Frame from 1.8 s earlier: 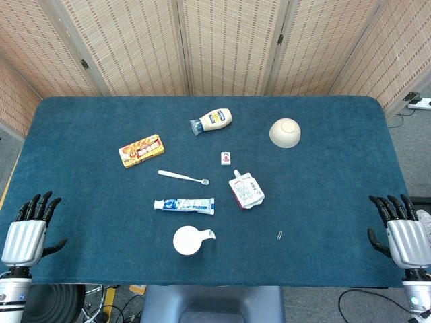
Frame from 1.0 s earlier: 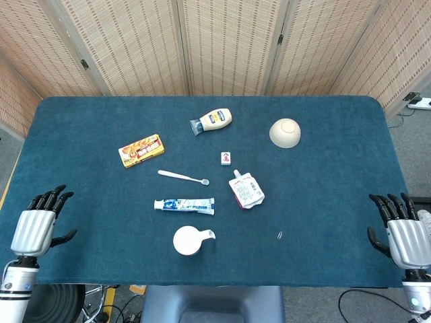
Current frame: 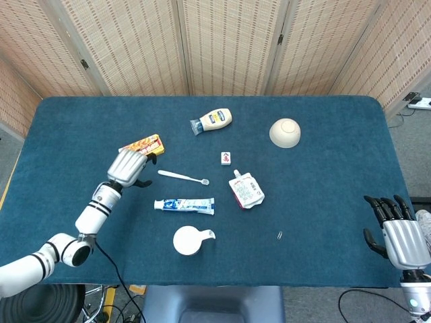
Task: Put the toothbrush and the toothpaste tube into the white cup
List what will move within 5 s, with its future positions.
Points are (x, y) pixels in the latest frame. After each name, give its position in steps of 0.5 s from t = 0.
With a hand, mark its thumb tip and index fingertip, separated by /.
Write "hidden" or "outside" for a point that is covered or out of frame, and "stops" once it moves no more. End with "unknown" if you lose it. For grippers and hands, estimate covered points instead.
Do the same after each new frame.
white toothbrush: (183, 177) (183, 177) (183, 177) (183, 177) (183, 177) (188, 175) (193, 180) (197, 200) (203, 222) (201, 229) (199, 235)
left robot hand: (152, 182)/(155, 163) (166, 179)/(168, 166) (173, 181)/(178, 170) (177, 182)/(182, 172) (178, 181)/(182, 173) (183, 180)/(186, 173) (189, 184)/(190, 178) (194, 205)/(196, 197) (200, 227)/(202, 219) (198, 233)/(199, 226) (193, 238)/(202, 218)
right robot hand: (366, 229)/(364, 196) (368, 229)/(368, 196) (375, 231)/(375, 197) (380, 232)/(381, 198) (382, 233)/(384, 199) (381, 231)/(383, 197) (375, 229)/(376, 196) (371, 228)/(372, 196) stops

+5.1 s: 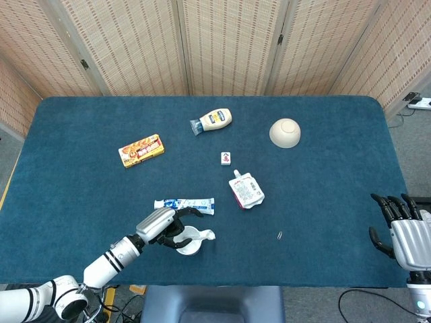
blue and white toothpaste tube: (185, 205) (185, 205) (185, 205) (186, 205) (187, 209) (186, 209) (185, 196) (177, 188) (175, 203) (178, 223) (180, 231)
left robot hand: (192, 240)/(203, 216) (177, 213)/(184, 194) (176, 209)/(184, 193) (183, 212)/(190, 197) (187, 218)/(195, 204) (187, 217)/(193, 204) (187, 203)/(188, 188) (176, 195)/(174, 175) (173, 212)/(174, 189) (176, 233)/(180, 210) (178, 240)/(182, 217)

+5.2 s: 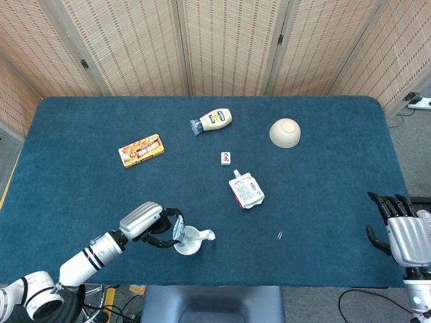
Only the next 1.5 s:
blue and white toothpaste tube: (180, 232) (181, 240) stops
left robot hand: (178, 241)/(182, 218) (174, 243)/(189, 209) (138, 207)/(143, 180) (76, 206)/(72, 181)
right robot hand: (368, 225)/(368, 192) (365, 224)/(364, 191) (361, 224)/(358, 191) (355, 224)/(351, 192)

